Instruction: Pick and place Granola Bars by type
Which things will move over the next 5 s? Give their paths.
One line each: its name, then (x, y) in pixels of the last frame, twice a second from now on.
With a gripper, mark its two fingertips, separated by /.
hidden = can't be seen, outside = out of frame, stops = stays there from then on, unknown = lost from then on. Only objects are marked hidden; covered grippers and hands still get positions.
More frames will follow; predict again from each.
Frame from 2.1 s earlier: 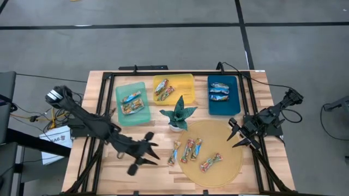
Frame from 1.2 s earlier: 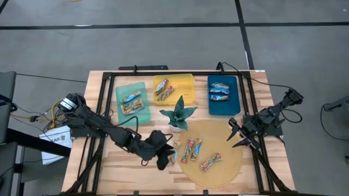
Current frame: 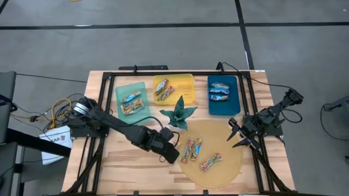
orange and blue granola bar: hidden (174, 153) (174, 153) (173, 153) (172, 153) (172, 153) (176, 153) (185, 152) (190, 151) (181, 147) (164, 140)
robot's left gripper: (171, 146)/(173, 149) (169, 149)/(174, 154) (169, 150)/(176, 156) (169, 151)/(175, 156) (169, 151)/(173, 155) (170, 153)/(171, 154) (175, 157)/(176, 157) (181, 156)/(181, 157) (191, 157)/(191, 158) (188, 154)/(188, 155) (164, 141)/(164, 142)

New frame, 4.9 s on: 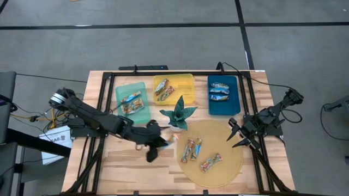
orange and blue granola bar: (169, 142) (142, 131) (130, 128) (129, 124) (127, 107) (125, 97) (128, 100) (131, 103) stops
robot's left gripper: (169, 144)/(170, 144) (143, 133)/(143, 133) (131, 130)/(131, 131) (130, 127)/(130, 127) (128, 109)/(128, 109) (125, 99)/(125, 100) (128, 101)/(128, 102) (131, 104)/(131, 104) (131, 102)/(132, 104) (131, 101)/(133, 104) (136, 95)/(138, 98)

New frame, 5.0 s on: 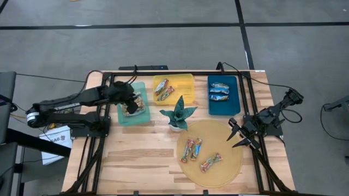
robot's left gripper: (136, 95)/(138, 98) (139, 110)/(140, 113) (141, 130)/(141, 133) (148, 140)/(149, 142) (167, 146)/(170, 150) (176, 149)/(183, 154) (181, 151)/(188, 157) (182, 148)/(189, 154) (181, 149)/(188, 155) (182, 155)/(189, 160) (182, 154)/(186, 157)

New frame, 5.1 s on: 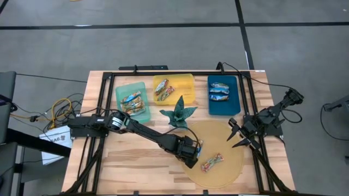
red and blue granola bar: hidden hidden (205, 147) (218, 137) (218, 130) (218, 107) (210, 79) (201, 69) (190, 73) (177, 81) (170, 86)
robot's left gripper: (183, 155)/(185, 157) (186, 156)/(187, 157) (202, 152)/(202, 152) (216, 143)/(216, 143) (216, 137)/(216, 138) (216, 116)/(216, 116) (209, 82)/(209, 83) (200, 73)/(200, 73) (191, 75)/(192, 76) (175, 82)/(176, 82) (174, 83)/(174, 83)

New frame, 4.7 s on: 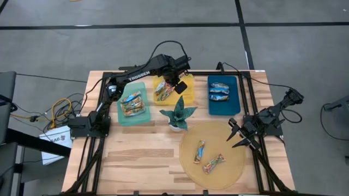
red and blue granola bar: (172, 85) (170, 87) (167, 88) (165, 89) stops
robot's left gripper: (174, 82)/(174, 83) (172, 83)/(172, 83) (172, 85)/(173, 85) (167, 88)/(168, 89) (164, 89)/(165, 89) (163, 89)/(165, 91) (165, 87)/(167, 89) (175, 73)/(177, 76) (194, 88)/(193, 92) (195, 96)/(195, 100) (195, 119)/(195, 123)

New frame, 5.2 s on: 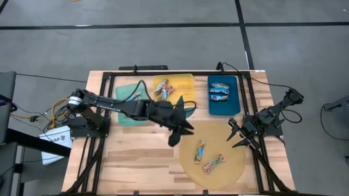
robot's left gripper: (194, 128)/(194, 132) (192, 136)/(192, 141) (193, 133)/(193, 137) (191, 136)/(191, 140) (196, 139)/(198, 142) (195, 146)/(198, 148) (201, 155)/(204, 158) (197, 155)/(203, 160) (193, 154)/(201, 159) (192, 152)/(198, 157) (195, 155)/(196, 155)
robot's right gripper: (232, 147)/(227, 142) (231, 147)/(227, 141) (220, 128)/(218, 122) (218, 119)/(217, 114) stops

